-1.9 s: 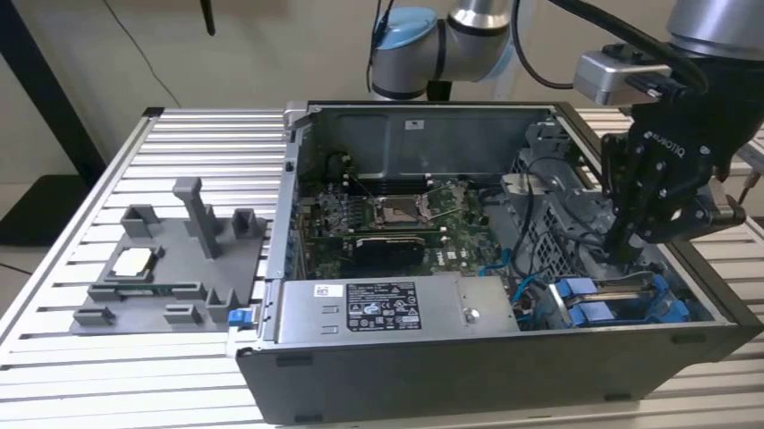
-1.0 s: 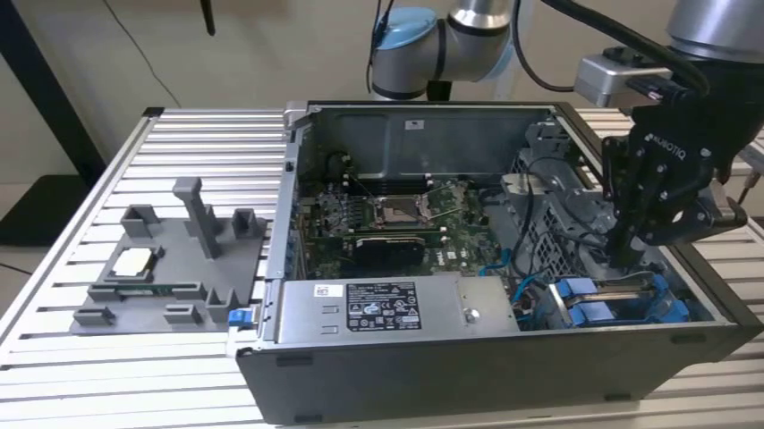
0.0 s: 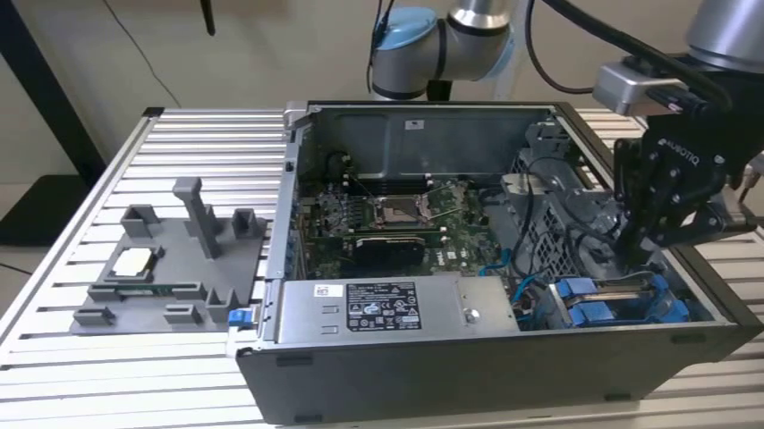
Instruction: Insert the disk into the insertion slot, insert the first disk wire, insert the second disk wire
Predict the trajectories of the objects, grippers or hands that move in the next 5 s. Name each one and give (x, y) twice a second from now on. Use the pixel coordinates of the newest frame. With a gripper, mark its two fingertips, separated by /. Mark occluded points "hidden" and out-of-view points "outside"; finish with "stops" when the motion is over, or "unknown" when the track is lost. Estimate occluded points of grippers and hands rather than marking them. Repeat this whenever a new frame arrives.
gripper: (627, 254)/(633, 261) (627, 250)/(633, 258) (632, 253)/(638, 261) (634, 258)/(639, 265) (631, 261)/(636, 269) (630, 265)/(636, 273) (629, 268)/(635, 275) (629, 270)/(634, 277) stops

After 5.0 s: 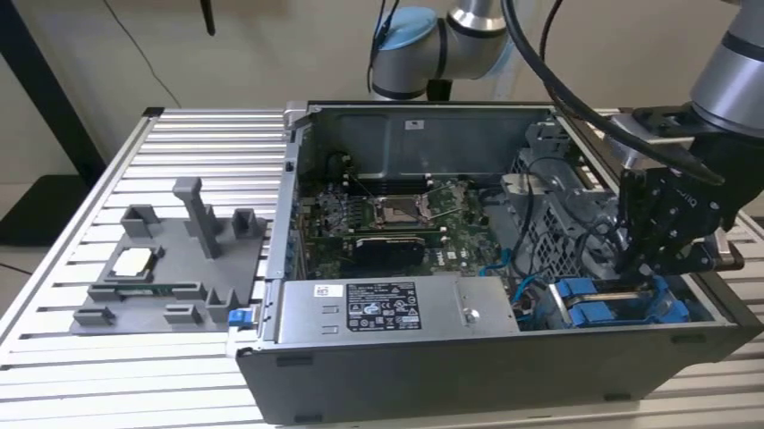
black disk cable connector: (623, 271) (625, 273) (627, 272) (631, 267) (637, 256) (646, 238) (652, 222) (654, 217) stops
gripper: (626, 275)/(632, 282) (623, 277)/(630, 286) (622, 275)/(631, 288) (628, 266)/(637, 279) (635, 254)/(645, 267) (645, 240)/(656, 253) (655, 227)/(666, 240) (663, 215)/(676, 228) stops

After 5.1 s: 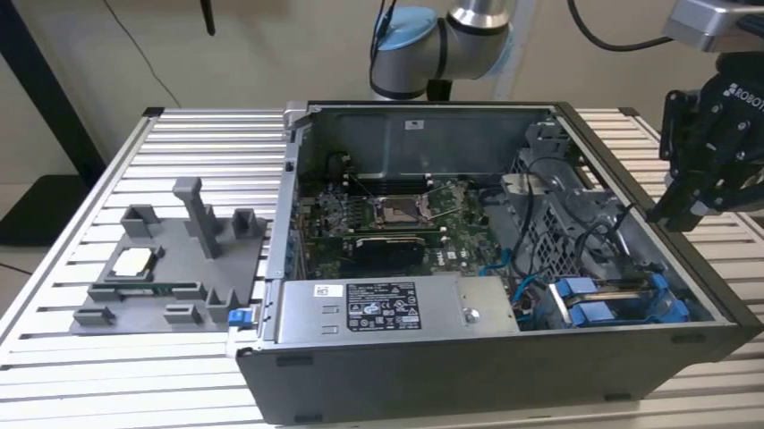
gripper: (665, 215)/(677, 228) (668, 215)/(680, 228) (670, 215)/(683, 228) (672, 215)/(684, 228) (669, 214)/(681, 227) (663, 206)/(674, 219) (656, 195)/(665, 208) (650, 187)/(659, 201) stops

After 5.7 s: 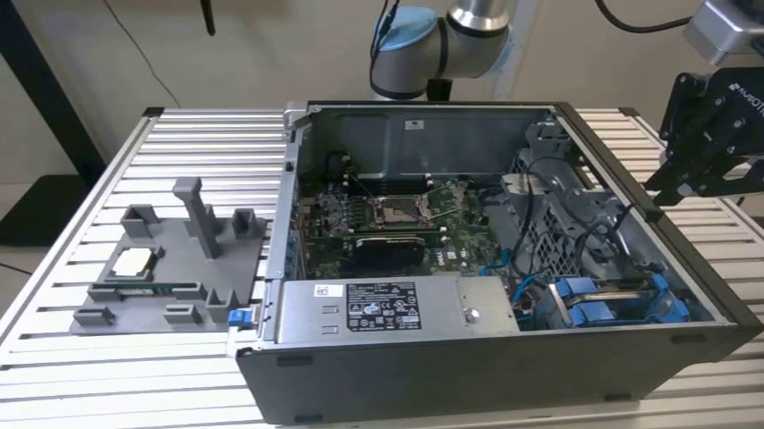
gripper: (658, 189)/(666, 203) (657, 194)/(666, 207) (656, 197)/(664, 211) (655, 198)/(664, 211) (655, 199)/(663, 212) (655, 199)/(663, 213) (654, 200)/(662, 213) (653, 202)/(661, 215) (654, 204)/(662, 218) (654, 211)/(658, 217) (654, 212)/(656, 217)

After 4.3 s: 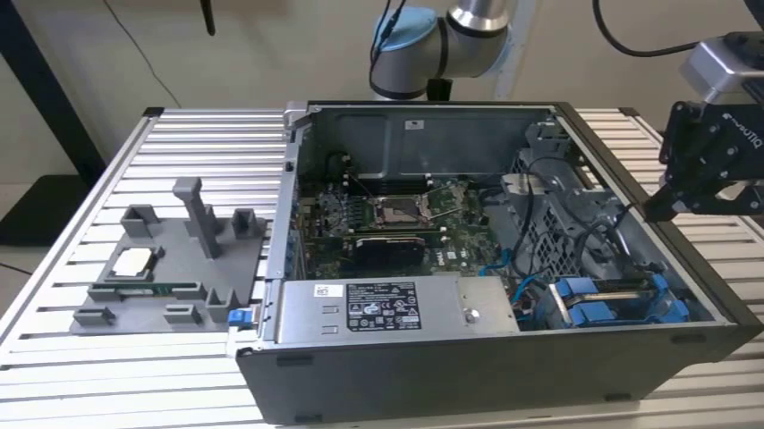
black disk cable connector: (653, 216) (651, 216) (647, 216) (641, 216) (638, 217) (635, 219) (632, 221) (627, 226) (620, 230) (612, 233) (603, 236)
gripper: (654, 208)/(660, 218) (654, 212)/(657, 217) (652, 211)/(655, 216) (645, 212)/(648, 216) (642, 212)/(644, 216) (639, 213)/(642, 218) (636, 216)/(639, 221) (631, 221)/(634, 226) (623, 224)/(626, 229) (612, 226)/(615, 231) (607, 231)/(609, 236)

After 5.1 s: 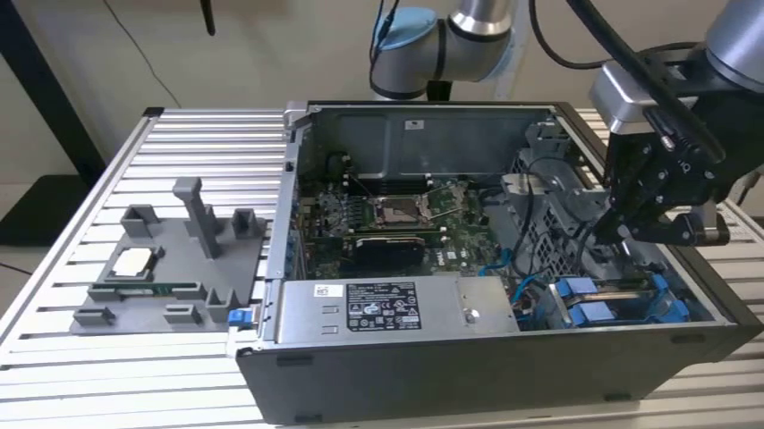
black disk cable connector: (602, 237) (601, 241) (601, 245) (600, 249) (599, 253) (599, 257) (599, 259) (607, 266) (615, 272) stops
gripper: (606, 233)/(608, 238) (602, 239)/(605, 244) (602, 239)/(605, 244) (602, 240)/(605, 246) (603, 245)/(606, 250) (604, 250)/(606, 255) (606, 254)/(609, 259) (613, 260)/(616, 265) (618, 267)/(620, 272) stops

